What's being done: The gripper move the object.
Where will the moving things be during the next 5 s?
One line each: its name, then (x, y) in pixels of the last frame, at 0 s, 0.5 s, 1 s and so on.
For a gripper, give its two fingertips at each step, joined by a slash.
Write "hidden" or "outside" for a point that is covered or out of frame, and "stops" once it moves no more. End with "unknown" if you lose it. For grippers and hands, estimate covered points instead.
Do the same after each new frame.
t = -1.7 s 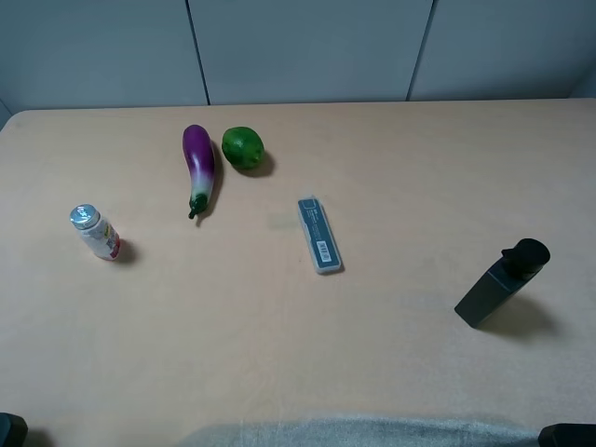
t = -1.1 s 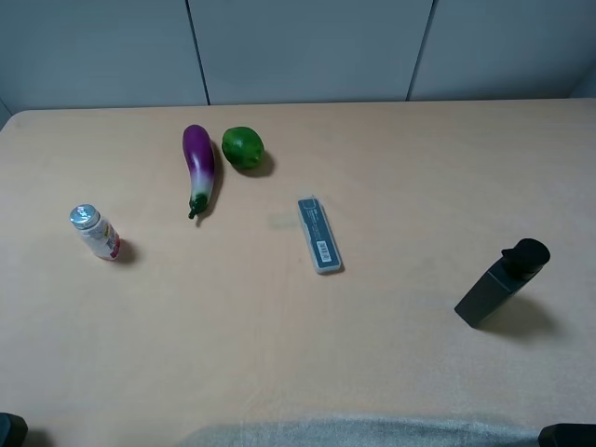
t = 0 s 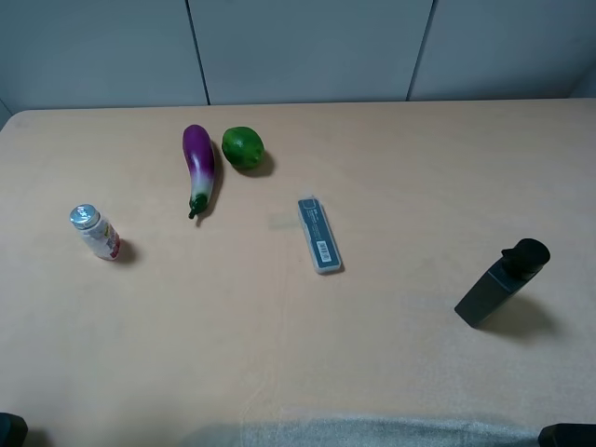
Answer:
small white bottle with silver cap: (96, 233) (96, 233) (96, 233) (96, 233) (96, 233) (96, 233) (96, 233) (96, 233) (97, 234) (95, 237) (86, 226)
black robot gripper: outside outside outside (6, 210)/(86, 227) (22, 215)/(97, 234) (49, 224)/(117, 245) (76, 233)/(138, 257) (84, 240)/(129, 258) (91, 248)/(119, 259) (88, 251)/(116, 262) (77, 241)/(108, 251)

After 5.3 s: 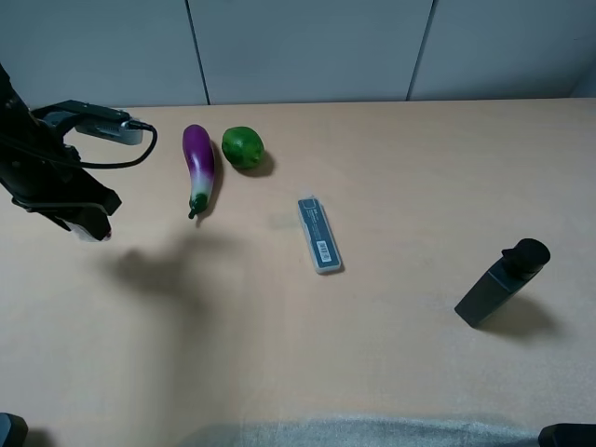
small white bottle with silver cap: (78, 215) (77, 182) (82, 152) (109, 142) (136, 138) (184, 137) (262, 142) (317, 161) (346, 180) (352, 195) (353, 208)
black robot gripper: (69, 231)/(101, 240) (66, 198)/(102, 207) (70, 168)/(109, 179) (96, 158)/(136, 170) (123, 154)/(162, 166) (170, 151)/(207, 164) (246, 153)/(279, 169) (299, 171)/(332, 188) (326, 189)/(358, 207) (334, 204)/(363, 221) (336, 217)/(364, 234)

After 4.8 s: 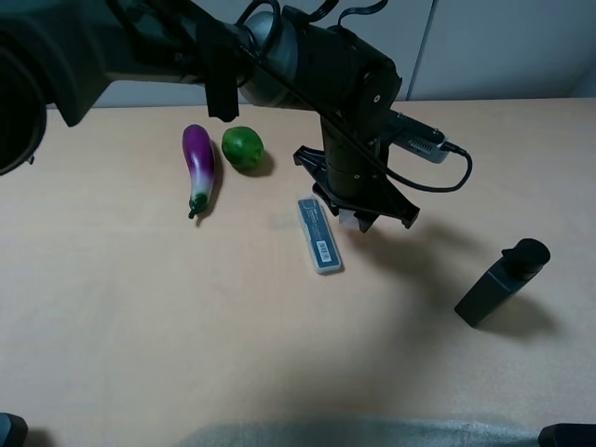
small white bottle with silver cap: (353, 206) (354, 211) (354, 213) (359, 216) stops
black robot gripper: (335, 215)/(363, 232) (337, 221)/(364, 238) (336, 223)/(363, 240) (325, 215)/(375, 247) (327, 208)/(378, 240) (329, 170)/(391, 206) (332, 133)/(404, 172) (324, 98)/(406, 141) (255, 90)/(340, 143) (134, 77)/(234, 153) (25, 139)/(84, 188)

